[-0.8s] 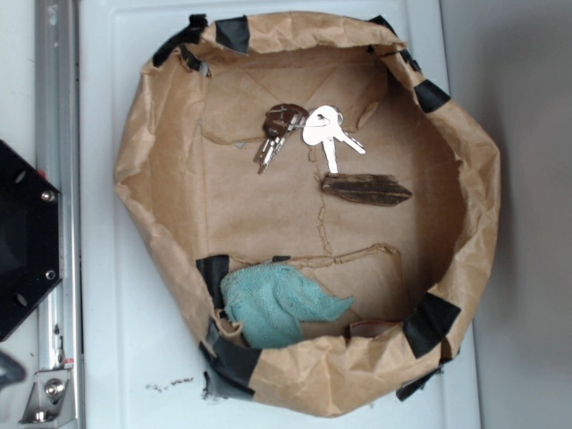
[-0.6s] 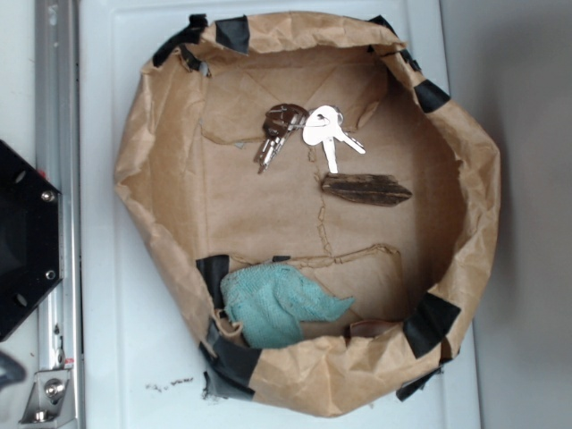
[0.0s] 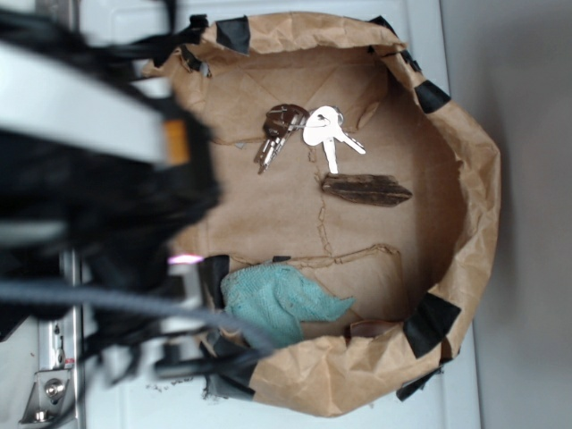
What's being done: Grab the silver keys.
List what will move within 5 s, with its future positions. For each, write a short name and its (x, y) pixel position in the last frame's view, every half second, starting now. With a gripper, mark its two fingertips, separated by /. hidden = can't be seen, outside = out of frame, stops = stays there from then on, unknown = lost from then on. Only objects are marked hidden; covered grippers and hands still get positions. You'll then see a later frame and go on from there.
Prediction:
robot's right gripper: (163, 184)/(169, 314) (271, 143)/(263, 259) (273, 143)/(265, 259) (310, 156)/(299, 249) (306, 141)/(296, 224) (296, 127)/(284, 208) (308, 135)/(291, 211) (302, 145)/(289, 202) (304, 151)/(299, 178) (328, 147)/(326, 169) (320, 156)/(318, 178)

